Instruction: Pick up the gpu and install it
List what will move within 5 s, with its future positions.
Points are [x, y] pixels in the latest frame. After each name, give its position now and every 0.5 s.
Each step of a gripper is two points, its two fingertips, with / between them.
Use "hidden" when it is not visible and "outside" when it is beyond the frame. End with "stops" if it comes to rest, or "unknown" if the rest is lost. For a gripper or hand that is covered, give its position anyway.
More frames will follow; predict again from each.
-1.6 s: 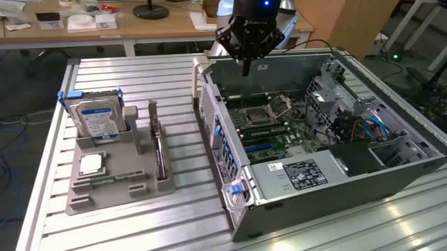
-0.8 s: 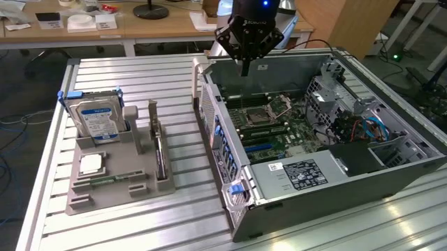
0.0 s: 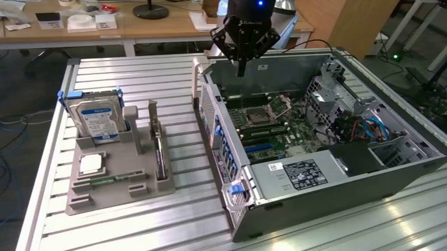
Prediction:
gripper: [239, 74]/[238, 74] [236, 75]/[236, 75] [234, 75]/[234, 75] [231, 75]/[231, 75] [229, 76]/[228, 76] [226, 76]/[226, 76] [224, 77]/[224, 77] [223, 77]/[222, 77] [221, 78]/[221, 78] stops

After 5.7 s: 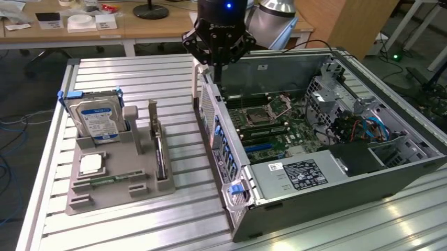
gripper: [216, 79]/[215, 79] [214, 80]/[214, 80] [213, 80]/[212, 80] [211, 81]/[211, 81] [210, 82]/[210, 82] [208, 82]/[208, 82] [207, 83]/[206, 83] [205, 84]/[205, 84] [203, 85]/[203, 85] [202, 85]/[201, 85] [200, 86]/[200, 86]

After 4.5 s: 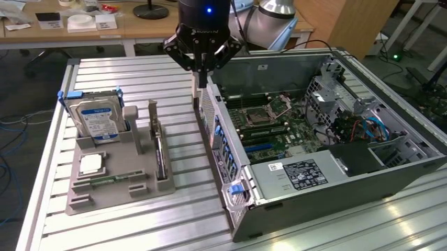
gripper: [202, 85]/[201, 85] [200, 86]/[200, 86] [198, 87]/[198, 87] [196, 88]/[196, 88] [194, 89]/[194, 89] [191, 90]/[191, 90] [188, 91]/[188, 91] [186, 92]/[186, 92] [184, 93]/[183, 93] [181, 95]/[181, 95] [178, 96]/[178, 96]

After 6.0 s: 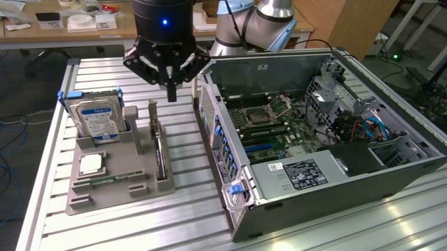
gripper: [173, 99]/[172, 99] [170, 100]/[170, 100] [167, 102]/[167, 102] [165, 103]/[164, 103] [162, 105]/[161, 105] [157, 106]/[157, 106] [153, 108]/[152, 108] [151, 109]/[150, 109] [155, 109]/[146, 110] [161, 108]/[140, 110] [167, 106]/[133, 109]

